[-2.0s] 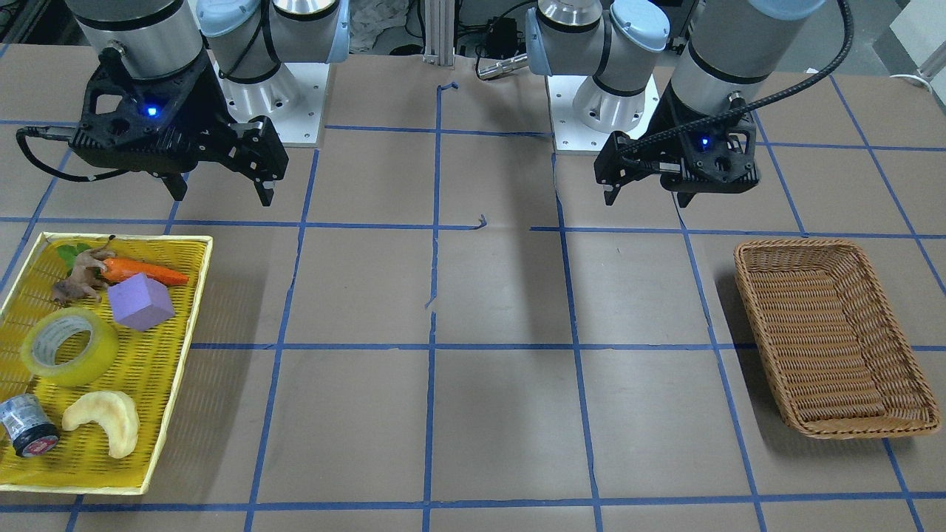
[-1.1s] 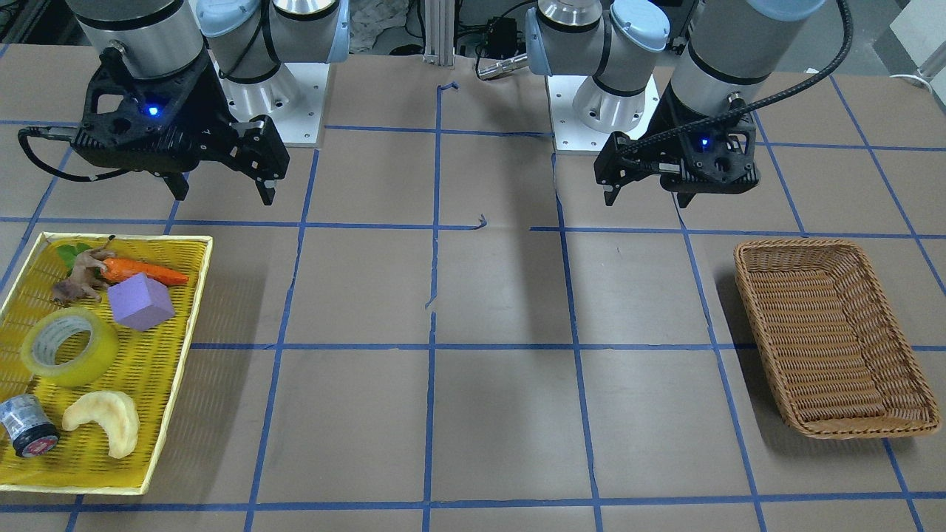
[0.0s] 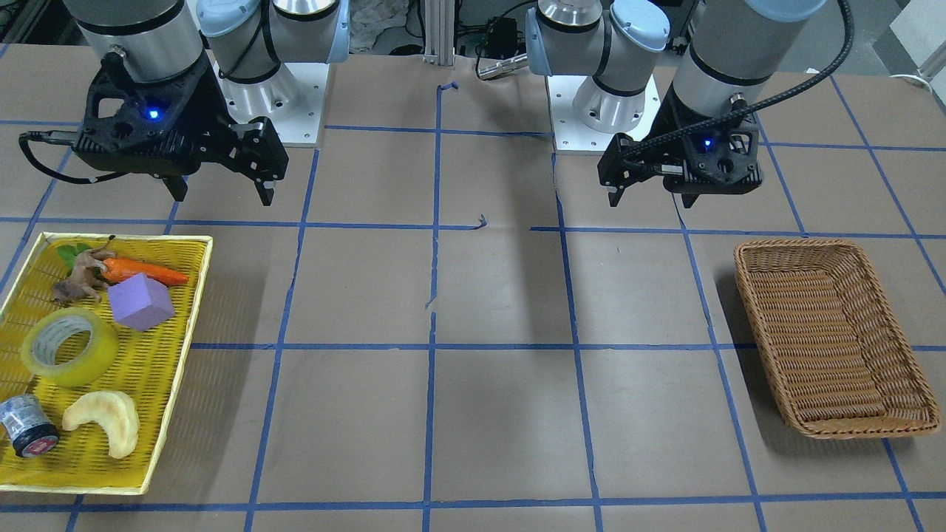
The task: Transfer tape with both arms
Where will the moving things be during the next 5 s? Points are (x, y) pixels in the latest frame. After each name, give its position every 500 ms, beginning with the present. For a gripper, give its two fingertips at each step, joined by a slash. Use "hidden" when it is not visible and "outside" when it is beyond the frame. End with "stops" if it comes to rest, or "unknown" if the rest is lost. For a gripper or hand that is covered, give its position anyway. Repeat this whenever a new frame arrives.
yellow tape roll: (69, 347) (69, 347) (69, 347) (69, 347) (69, 347) (69, 347) (69, 347) (79, 355) (93, 365) (106, 375) (207, 379)
robot's right gripper: (266, 200)/(188, 196) (265, 199)/(186, 197) (261, 202)/(179, 205) (210, 236)/(128, 256) (97, 272)/(24, 307) (55, 319)/outside (59, 342)/(16, 376) (50, 360)/(36, 370) (22, 366)/(8, 375) (57, 386)/(40, 395) (258, 391)/(243, 396)

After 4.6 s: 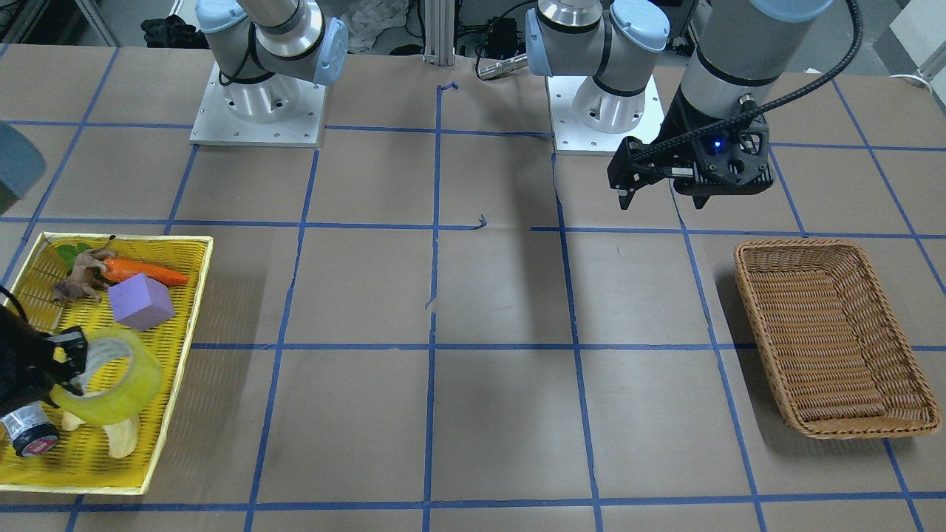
yellow tape roll: (108, 377) (224, 380) (340, 383) (439, 386) stops
robot's left gripper: (691, 205)/(624, 206) (691, 206)/(624, 207) (692, 206)/(625, 207) (692, 206)/(625, 207) (692, 206)/(625, 207) (691, 211)/(624, 212) (692, 251)/(626, 255) (624, 320)/(560, 326) (545, 372)/(485, 376) (501, 383)/(446, 385) (489, 383)/(436, 384)
robot's right gripper: (77, 389)/(60, 398) (290, 389)/(276, 393) (404, 376)/(391, 378) (414, 388)/(401, 391) (423, 385)/(390, 393) (393, 348)/(325, 360) (279, 245)/(198, 250) (272, 187)/(191, 190) stops

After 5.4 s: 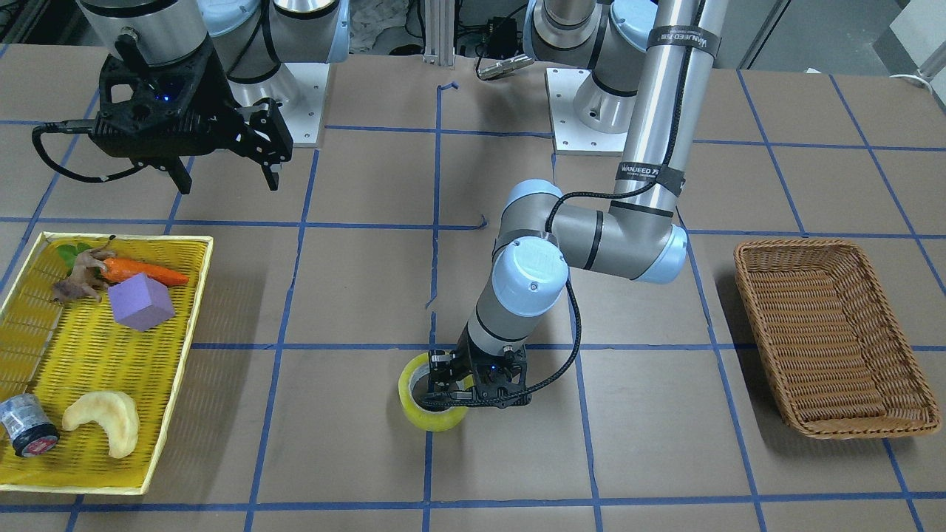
yellow tape roll: (436, 390) (467, 385) (498, 380) (593, 361) (715, 338) (836, 314) (842, 316) (830, 322) stops
robot's left gripper: (484, 384)/(438, 386) (468, 387)/(455, 387) (512, 377)/(498, 378) (668, 372)/(652, 374) (836, 350)/(821, 350) (887, 315)/(874, 315) (873, 311)/(862, 311) (887, 310)/(859, 310) (922, 295)/(867, 296) (926, 246)/(868, 256) (829, 219)/(764, 233)

